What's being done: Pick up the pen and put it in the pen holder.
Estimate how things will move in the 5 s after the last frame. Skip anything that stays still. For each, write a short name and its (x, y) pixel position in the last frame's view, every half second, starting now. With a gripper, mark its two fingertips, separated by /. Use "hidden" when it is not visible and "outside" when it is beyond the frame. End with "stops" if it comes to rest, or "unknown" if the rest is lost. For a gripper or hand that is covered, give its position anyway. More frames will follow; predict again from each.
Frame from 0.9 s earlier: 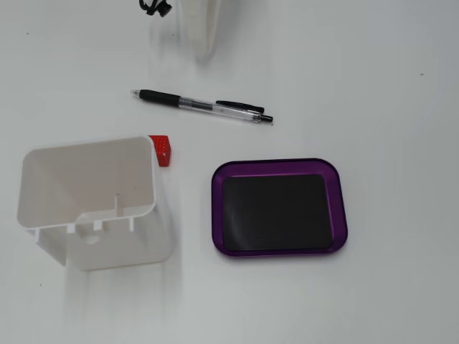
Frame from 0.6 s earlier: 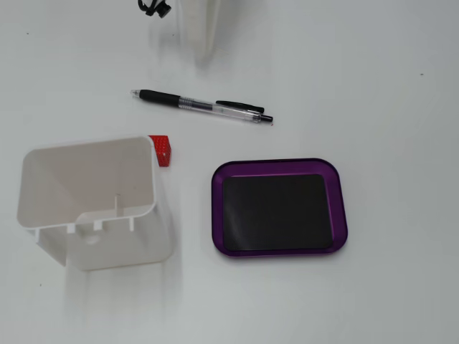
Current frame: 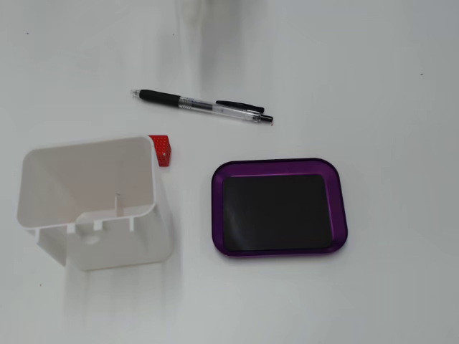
black and clear pen: (202, 106) (202, 106) (202, 106) (202, 106) (207, 102) hidden hidden (194, 118) (115, 167) (76, 204) (75, 211)
white robot gripper: outside (211, 69)/(214, 63) (222, 111)/(219, 85) (202, 123)/(204, 90) (204, 116)/(205, 93) outside outside (164, 128)/(201, 112) (94, 170)/(128, 164) (46, 189)/(99, 190) outside

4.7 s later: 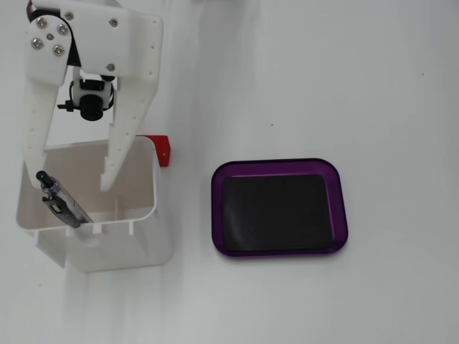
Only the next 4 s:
white robot gripper: (38, 187)/(104, 190) outside outside outside (203, 58)/(212, 56) stops

